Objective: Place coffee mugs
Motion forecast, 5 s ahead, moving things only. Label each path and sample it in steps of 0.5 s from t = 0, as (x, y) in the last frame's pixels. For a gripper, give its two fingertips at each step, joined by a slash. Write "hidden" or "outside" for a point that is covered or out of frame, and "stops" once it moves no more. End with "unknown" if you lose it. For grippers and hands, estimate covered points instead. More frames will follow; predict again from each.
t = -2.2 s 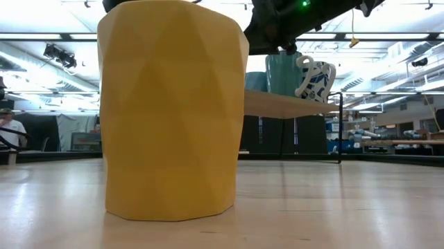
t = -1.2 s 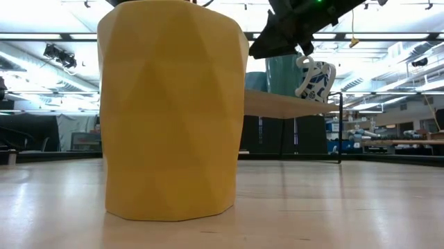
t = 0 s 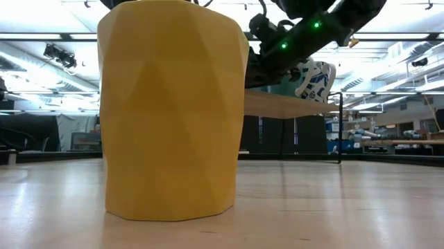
robot's left gripper: (211, 83)/(213, 82) (213, 82)/(215, 81) (213, 80)/(215, 80) (210, 81)/(211, 81) (209, 81)/(211, 81) (209, 81)/(210, 81) (205, 75)/(206, 75) (201, 68)/(203, 67) (199, 47)/(197, 44) (185, 19)/(177, 12) (120, 22)/(104, 7)
robot's right gripper: (236, 86)/(243, 87) (236, 86)/(243, 87) (234, 85)/(241, 86) (235, 85)/(242, 86) (231, 85)/(238, 86) (231, 85)/(238, 86) (230, 52)/(236, 56) (247, 9)/(251, 11) (248, 11)/(249, 15) (243, 3)/(243, 9) (287, 6)/(284, 15)

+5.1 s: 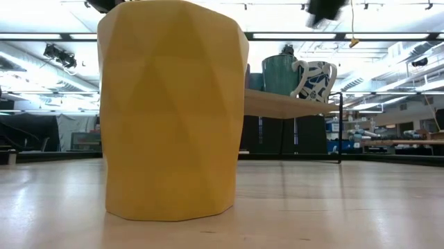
pink ribbed mug: hidden hidden hidden hidden hidden (443, 120) (365, 85) (297, 52) (253, 45) (233, 50) (228, 57)
robot's left gripper: (115, 17)/(97, 1) (129, 27)/(113, 16) (135, 28)/(120, 19) (135, 27)/(120, 19) (136, 26)/(121, 18) (149, 21)/(137, 11) (151, 27)/(143, 16) (156, 19)/(150, 10) (159, 12)/(154, 6) (159, 17)/(156, 10) (159, 16)/(155, 9)
robot's right gripper: (321, 15)/(317, 26) outside outside outside outside outside (374, 61)/(373, 64) (314, 33)/(313, 36) (248, 25)/(248, 27) (234, 44)/(234, 46) (225, 45)/(226, 48)

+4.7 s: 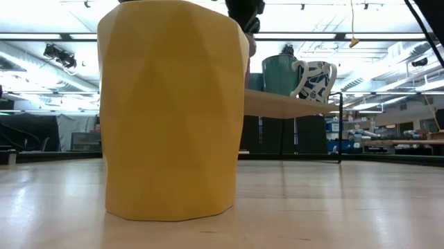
pink ribbed mug: (228, 53) (228, 59) (223, 62) (223, 62) (223, 62) (223, 62) (223, 62) hidden hidden hidden hidden
robot's left gripper: (159, 16)/(155, 9) (159, 16)/(155, 9) (157, 19)/(153, 12) (160, 15)/(156, 8) (158, 18)/(154, 12) (157, 19)/(153, 13) (157, 20)/(153, 13) (156, 20)/(153, 13) (156, 20)/(153, 13) (164, 37)/(162, 34) (162, 47)/(161, 46)
robot's right gripper: (228, 45)/(229, 47) (219, 43)/(221, 48) (211, 39)/(214, 44) (230, 13)/(233, 17) (249, 23)/(252, 25) (245, 35)/(251, 35) (251, 50)/(257, 50) (244, 76)/(251, 75) (229, 72)/(236, 73) (214, 73)/(222, 75) (208, 60)/(216, 64)

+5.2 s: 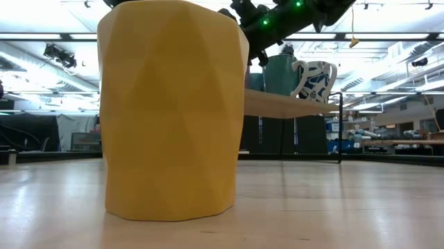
robot's left gripper: (164, 46)/(162, 45) (163, 46)/(162, 45) (163, 46)/(162, 45) (162, 47)/(160, 46) (154, 52)/(152, 52) (154, 52)/(152, 52) (154, 52)/(152, 52) (154, 52)/(153, 52) (154, 52)/(152, 52) (154, 49)/(151, 48) (120, 12)/(108, 1)
robot's right gripper: (206, 59)/(215, 64) (203, 76)/(212, 79) (194, 76)/(204, 79) (198, 75)/(208, 78) (242, 71)/(250, 72) (235, 90)/(247, 89) (231, 88)/(251, 90) (230, 87)/(249, 89) (229, 74)/(249, 74) (230, 15)/(246, 17) (236, 6)/(249, 15)

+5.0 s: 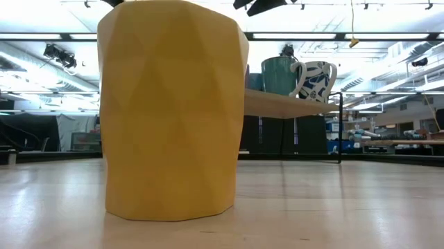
speckled green and brown mug: hidden hidden hidden hidden hidden hidden (0, 64) (65, 46) (175, 17) (238, 10) (235, 37)
robot's left gripper: (126, 15)/(115, 6) outside outside outside outside outside outside outside outside outside (240, 18)/(240, 14)
robot's right gripper: (236, 7)/(249, 15) (253, 1)/(259, 25) (298, 26)/(297, 42) (313, 22)/(310, 43) (304, 5)/(301, 31) outside/(296, 26) outside/(295, 24) outside/(293, 21) outside/(332, 23) outside/(335, 28) (355, 25)/(353, 51)

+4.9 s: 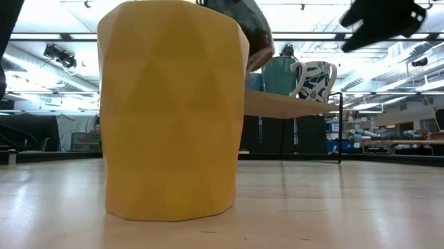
speckled green and brown mug: (233, 29) (244, 68) (255, 107) (262, 124) (270, 127) (273, 128) stops
robot's left gripper: (236, 11)/(237, 6) (254, 50)/(255, 46) (258, 102)/(260, 100) (261, 108)/(262, 106) (261, 111)/(264, 105) (264, 98)/(265, 91) (269, 54)/(268, 43) (229, 49)/(220, 44) (242, 19)/(233, 11) (231, 9)/outside (215, 17)/(201, 7)
robot's right gripper: (344, 25)/(345, 51) (384, 12)/(376, 43) (382, 12)/(374, 44) (378, 8)/(372, 41) (377, 6)/(371, 40) (377, 6)/(370, 40) (377, 4)/(370, 39) outside/(366, 33) outside/(363, 27) outside/(359, 22) outside/(340, 25)

